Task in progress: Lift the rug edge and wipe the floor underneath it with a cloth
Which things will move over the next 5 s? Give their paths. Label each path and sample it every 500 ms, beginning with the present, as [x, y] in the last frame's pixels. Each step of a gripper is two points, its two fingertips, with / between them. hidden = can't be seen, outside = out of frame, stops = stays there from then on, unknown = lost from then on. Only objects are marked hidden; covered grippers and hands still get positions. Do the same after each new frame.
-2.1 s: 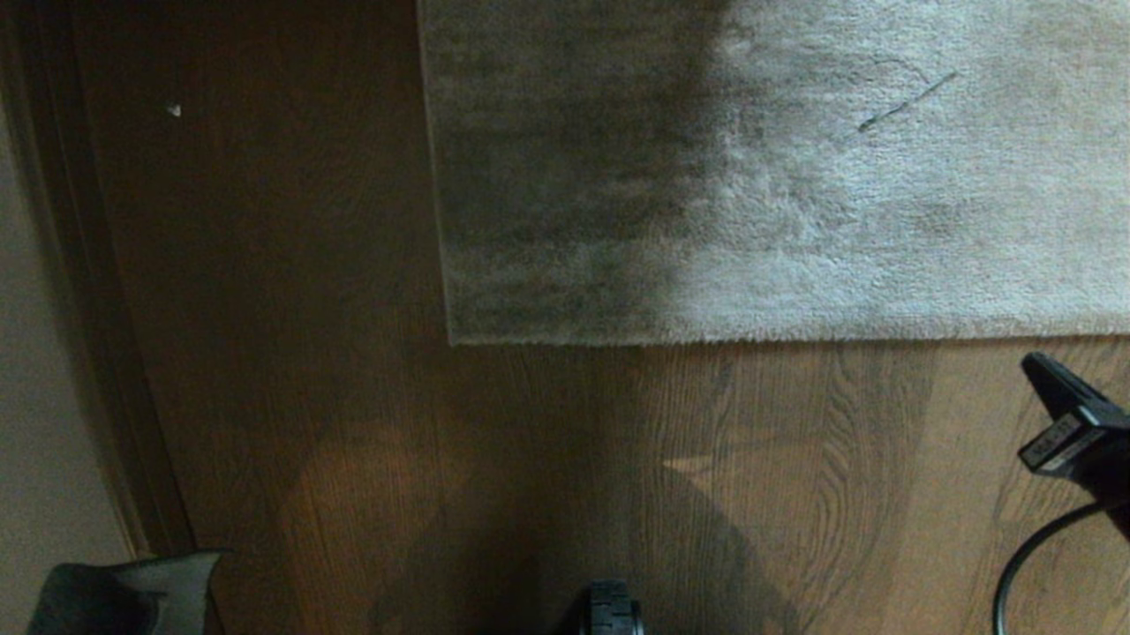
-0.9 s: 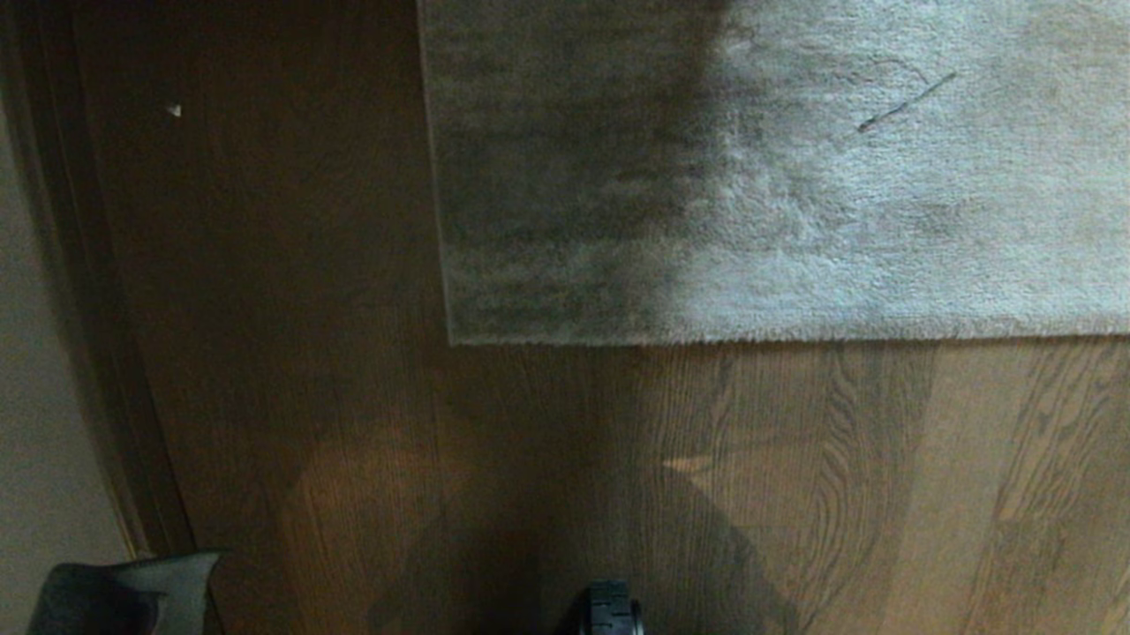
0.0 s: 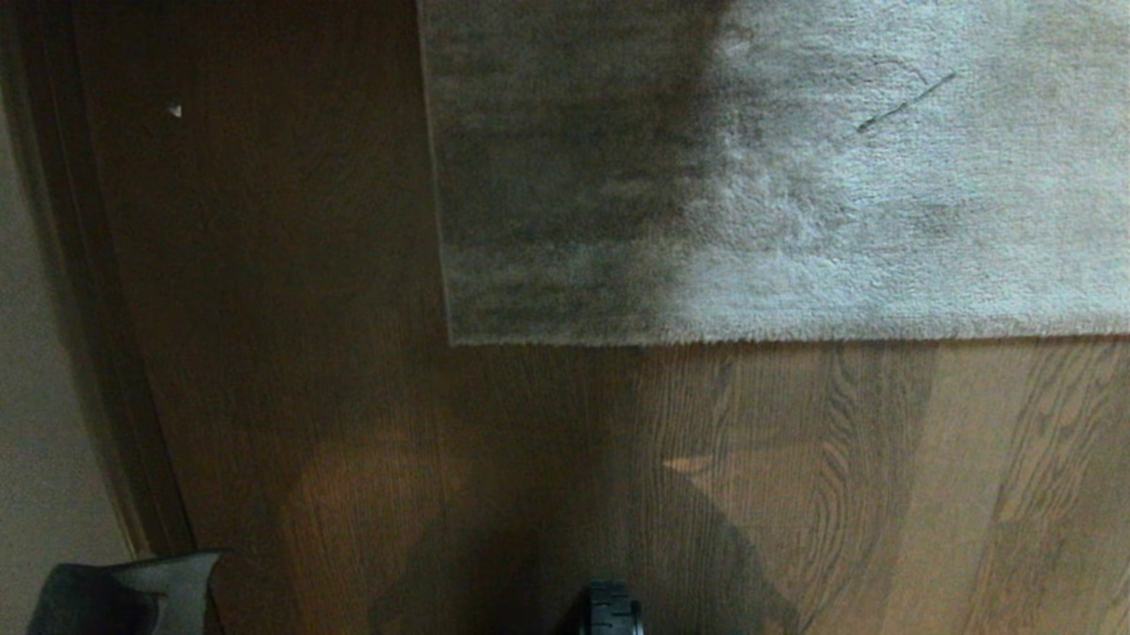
gray two-tone cloth: [127, 605] [127, 605] [127, 605] [127, 605] [127, 605] [127, 605] [127, 605] [128, 606] [142, 610] [175, 562] [252, 450]
robot's left gripper: outside outside outside outside outside outside outside outside outside [119, 594]/[126, 595] [230, 438]/[235, 438]

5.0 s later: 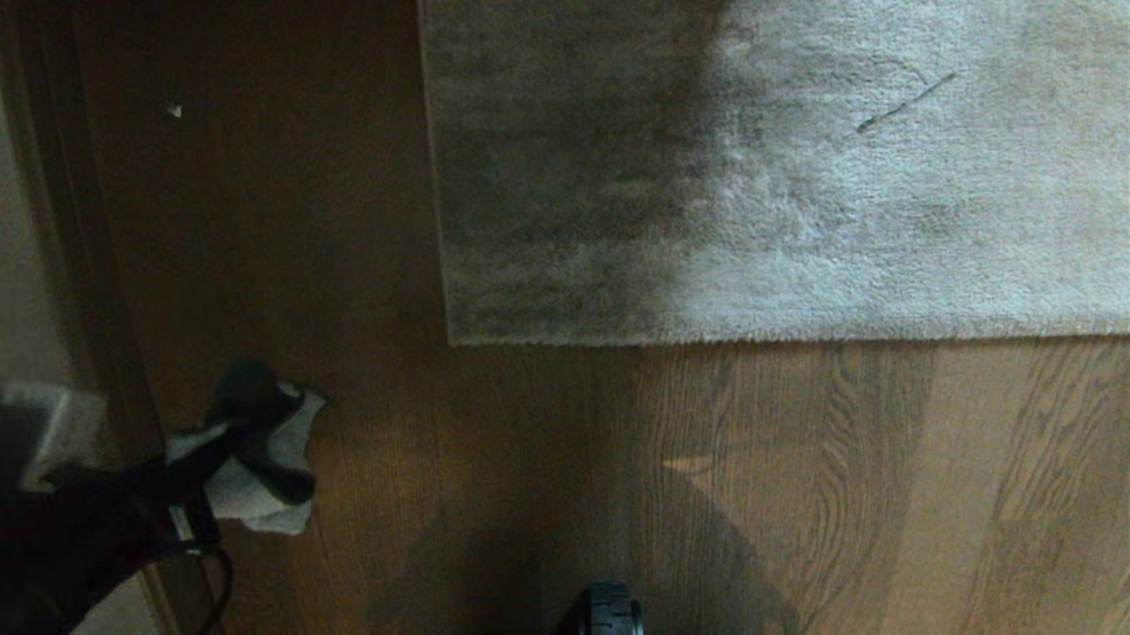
gray two-tone cloth: [252, 450] [279, 420] [305, 390] [304, 377] [302, 365] [302, 358] [298, 359] [301, 357] stops
robot's left gripper: [230, 438]/[235, 438] [271, 379]/[276, 379] [285, 381]/[289, 381] [280, 362]/[285, 362] [284, 353]/[288, 353] [264, 359]/[316, 358] [246, 366]/[323, 363] [224, 375]/[314, 371] [171, 386]/[280, 380] [114, 388]/[242, 380] [96, 380]/[176, 376]

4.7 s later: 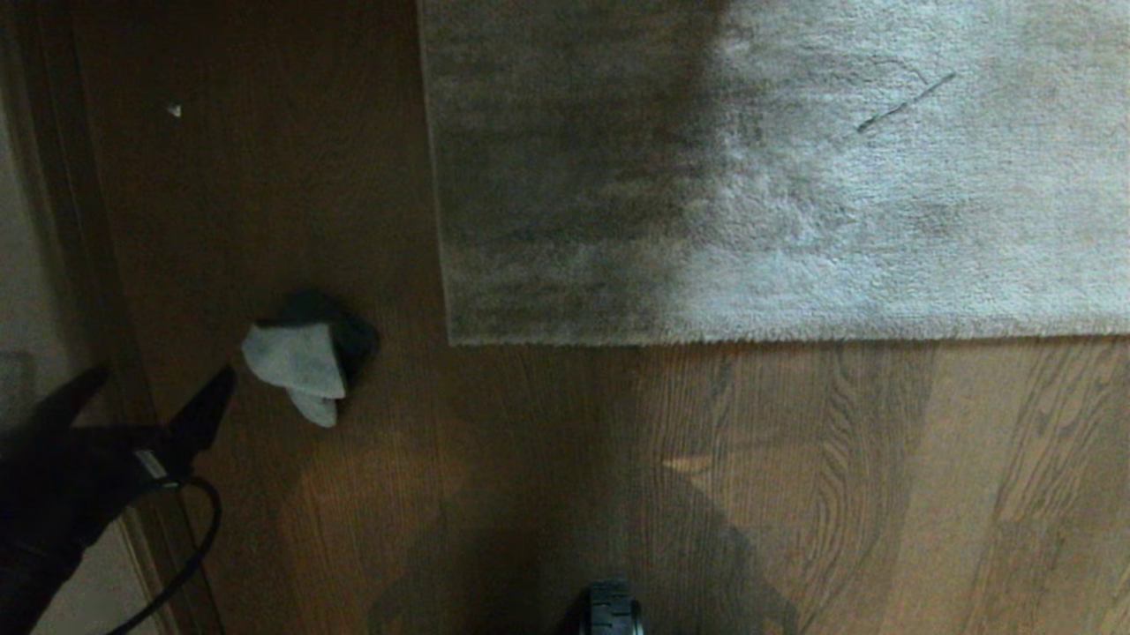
gray two-tone cloth: [309, 353] [309, 353] [309, 353] [309, 353] [309, 353] [309, 353] [309, 353] [310, 354] [324, 362] [346, 378] [364, 396]
robot's left gripper: [99, 382]/[230, 373] [92, 397]/[143, 394] [49, 513]/[53, 513] outside outside outside stops

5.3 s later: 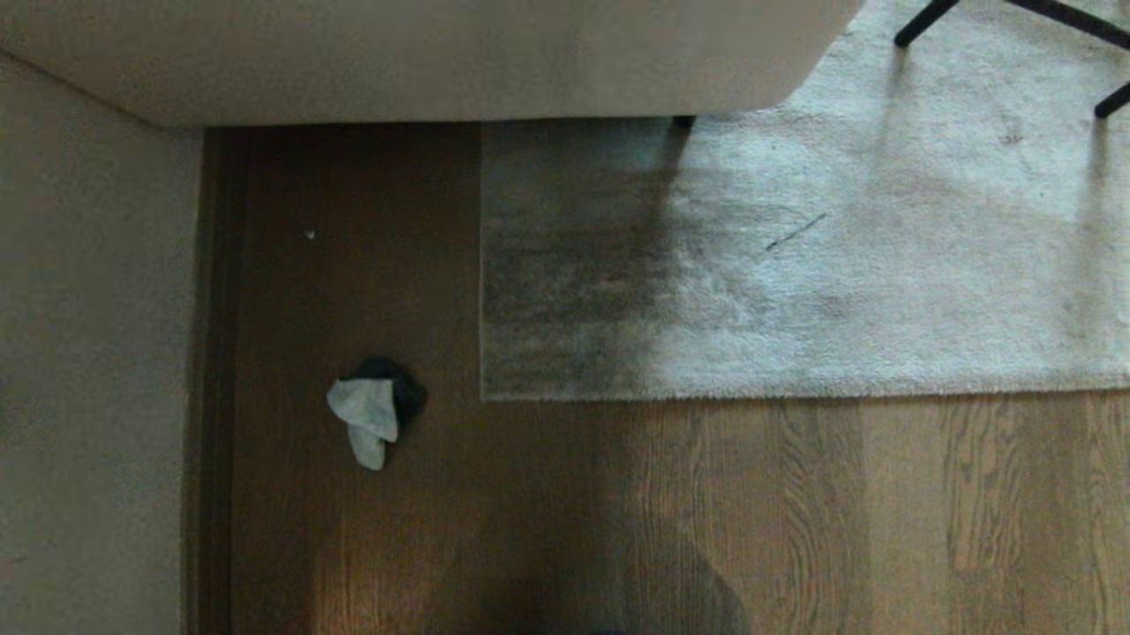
gray two-tone cloth: [376, 407] [387, 426] [398, 447] [406, 468] [411, 490] [416, 515] [419, 539] [421, 560] [423, 579] [424, 586] [424, 589]

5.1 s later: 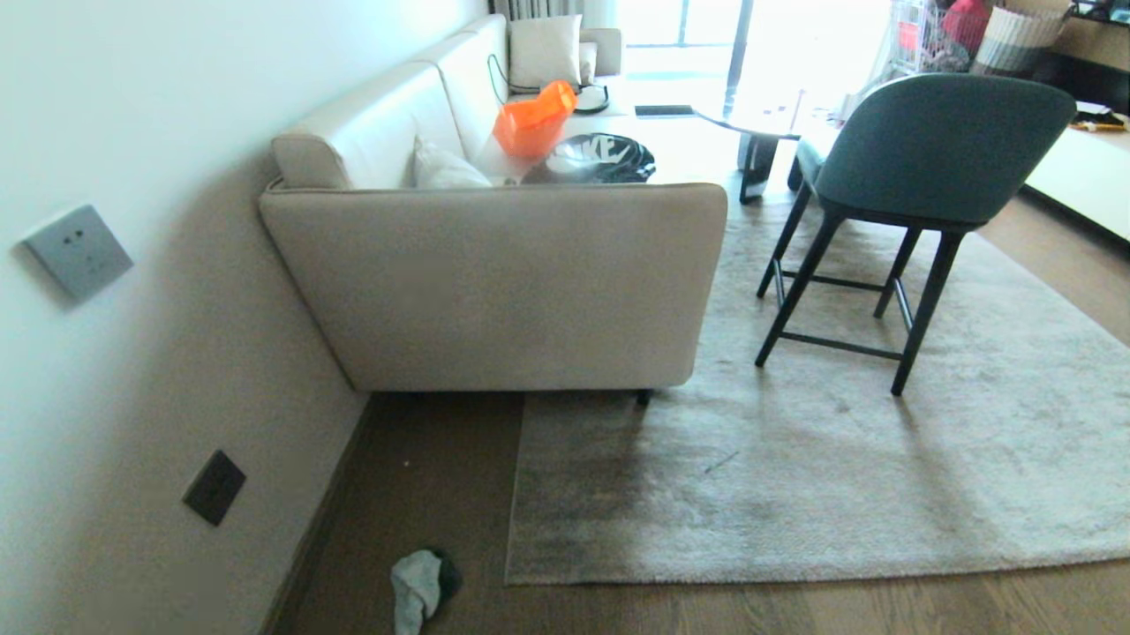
gray two-tone cloth: [424, 589] [424, 589] [424, 589] [429, 597] [435, 605] [443, 617] [449, 625] [454, 631] stops

